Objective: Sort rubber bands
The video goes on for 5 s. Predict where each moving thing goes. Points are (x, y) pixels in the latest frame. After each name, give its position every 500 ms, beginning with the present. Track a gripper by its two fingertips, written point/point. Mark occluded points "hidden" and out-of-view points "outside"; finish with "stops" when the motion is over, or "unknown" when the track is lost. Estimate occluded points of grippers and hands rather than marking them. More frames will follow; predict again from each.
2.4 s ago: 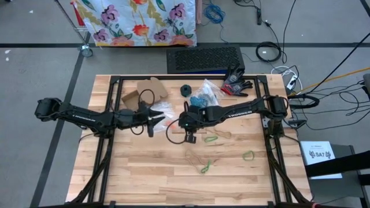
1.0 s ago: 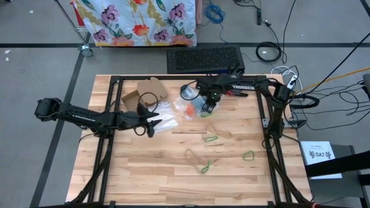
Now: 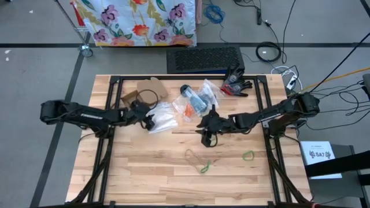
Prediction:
clear zip bag with white strips: (162, 117) (162, 117) (162, 117) (162, 117) (162, 116) (164, 117) (169, 124) stops
robot's left gripper: (151, 110)/(154, 114) (155, 113)/(156, 114) (158, 115)/(158, 115) (156, 114)/(159, 118) (154, 114)/(156, 117) (157, 118)/(157, 118) (163, 123)/(163, 123) (168, 122)/(168, 122) (169, 121)/(169, 121) (170, 121)/(170, 121) (170, 118)/(171, 121)
robot's right gripper: (196, 130)/(197, 126) (195, 131)/(196, 128) (205, 130)/(207, 127) (204, 131)/(206, 128) (204, 131)/(206, 128) (204, 131)/(206, 128) (200, 129)/(201, 126) (191, 123)/(193, 119) (189, 121)/(190, 118) stops

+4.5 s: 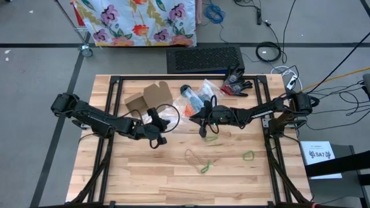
clear zip bag with white strips: (167, 121) (168, 122) (169, 124) (170, 125) (170, 125) (170, 125) (173, 126) (176, 128) (176, 128) (175, 127) (174, 125)
robot's left gripper: (170, 121)/(170, 121) (170, 118)/(171, 121) (177, 119)/(177, 124) (185, 122)/(185, 127) (185, 122)/(185, 127) (185, 124)/(185, 125) (184, 123)/(184, 125) (184, 124)/(184, 125) (182, 124)/(182, 125) (183, 120)/(183, 124) (185, 117)/(186, 123)
robot's right gripper: (189, 119)/(190, 118) (190, 119)/(190, 119) (189, 125)/(189, 125) (189, 125)/(189, 125) (190, 125)/(190, 125) (190, 125)/(190, 125) (195, 124)/(195, 124) (202, 126)/(202, 126) (205, 126)/(205, 126) (204, 126)/(204, 126) (200, 126)/(200, 126)

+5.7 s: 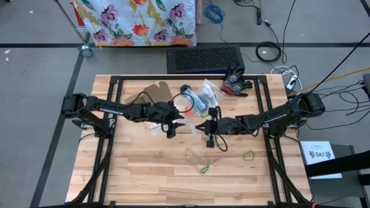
robot's left gripper: (183, 118)/(184, 124) (184, 118)/(184, 124) (182, 121)/(182, 121) (178, 118)/(178, 118) (178, 117)/(178, 118) (177, 110)/(177, 111) (177, 112)/(177, 112) (173, 115)/(173, 115) stops
robot's right gripper: (196, 127)/(196, 127) (195, 131)/(195, 131) (195, 129)/(195, 129) (189, 126)/(189, 121) (181, 123)/(180, 119) (182, 137)/(182, 135) (180, 124)/(180, 121) (201, 110)/(202, 108) (215, 118)/(216, 116) (211, 115)/(215, 110) (206, 116)/(207, 116)

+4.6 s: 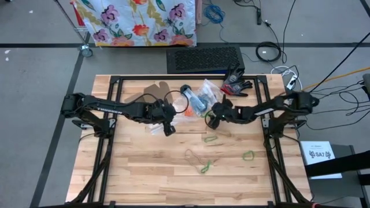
clear bag of blue bands: (206, 96) (208, 99) (210, 102) (210, 103) stops
narrow green rubber band: (206, 115) (205, 115) (196, 114) (183, 118) hidden hidden hidden (190, 122) stops
robot's left gripper: (173, 116)/(173, 117) (173, 116)/(173, 116) (174, 115)/(174, 115) (176, 117)/(176, 117) (177, 117)/(177, 117) (182, 117)/(182, 117) (180, 115)/(180, 115) (175, 116)/(175, 116) (176, 121)/(176, 121) (178, 124)/(178, 124) (179, 123)/(179, 124)
robot's right gripper: (208, 115)/(213, 109) (206, 117)/(206, 117) (196, 112)/(196, 112) (181, 115)/(181, 115) (184, 115)/(184, 115) (184, 121)/(184, 121) (186, 122)/(186, 121) (196, 117)/(197, 112) (209, 139)/(210, 135) (209, 140)/(210, 138) (191, 131)/(191, 131)

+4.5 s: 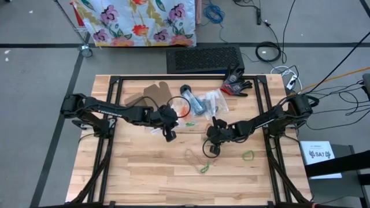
robot's left gripper: (178, 124)/(178, 124) (179, 123)/(179, 124) (180, 123)/(180, 123) (180, 120)/(180, 120) (180, 121)/(180, 121) (184, 124)/(184, 124) (186, 122)/(186, 123) (184, 123)/(184, 123) (181, 121)/(181, 121) stops
robot's right gripper: (209, 140)/(210, 138) (191, 131)/(191, 131) (184, 122)/(184, 122) (184, 122)/(184, 122) (183, 120)/(183, 120) (188, 116)/(188, 116) (191, 126)/(191, 126) (188, 120)/(189, 116) (212, 123)/(214, 117) (234, 146)/(238, 143) (247, 155)/(251, 153)

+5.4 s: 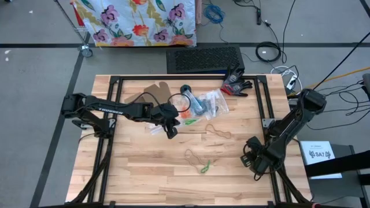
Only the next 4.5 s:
round green rubber band: hidden hidden (249, 158) (248, 158) (248, 158) (247, 158) (228, 150) (196, 133) (186, 126) (190, 128)
robot's right gripper: (249, 155)/(254, 153) (239, 152)/(239, 152) (203, 136)/(203, 136) (232, 141)/(232, 141) (249, 160)/(252, 159) (251, 159)/(254, 157) (231, 150)/(231, 150) (193, 126)/(193, 126) (183, 120)/(183, 120) (187, 123)/(187, 123)

